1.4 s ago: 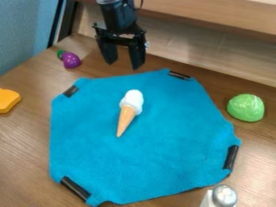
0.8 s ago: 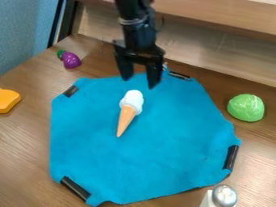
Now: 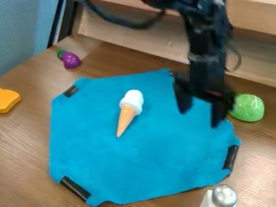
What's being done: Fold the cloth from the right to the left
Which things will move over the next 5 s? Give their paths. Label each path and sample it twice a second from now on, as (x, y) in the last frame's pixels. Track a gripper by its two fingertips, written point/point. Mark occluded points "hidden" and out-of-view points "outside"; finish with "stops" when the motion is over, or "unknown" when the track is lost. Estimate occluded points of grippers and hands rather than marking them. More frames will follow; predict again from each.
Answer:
blue cloth: (138, 135) (138, 135) (138, 135) (139, 135) (140, 136) (129, 132) (121, 124) (113, 117) (107, 118) (103, 122) (101, 123)
toy ice cream cone: (129, 111) (129, 111) (129, 111) (131, 111) (135, 112) (135, 115) hidden hidden hidden hidden hidden
black robot gripper: (183, 112)/(215, 127) (200, 136)/(234, 153) (209, 150)/(244, 170) (213, 152)/(235, 166) (220, 153)/(227, 157) (203, 133)/(210, 136) (167, 105)/(173, 108) (131, 78)/(136, 80) (111, 84)/(116, 85) (95, 97)/(100, 98) (89, 102)/(98, 107)

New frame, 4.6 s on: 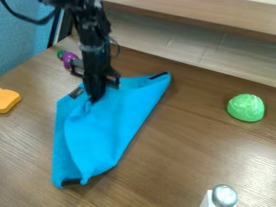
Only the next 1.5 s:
black robot gripper: (92, 100)/(97, 101) (89, 102)/(98, 109) (88, 95)/(109, 98) (87, 87)/(113, 88)

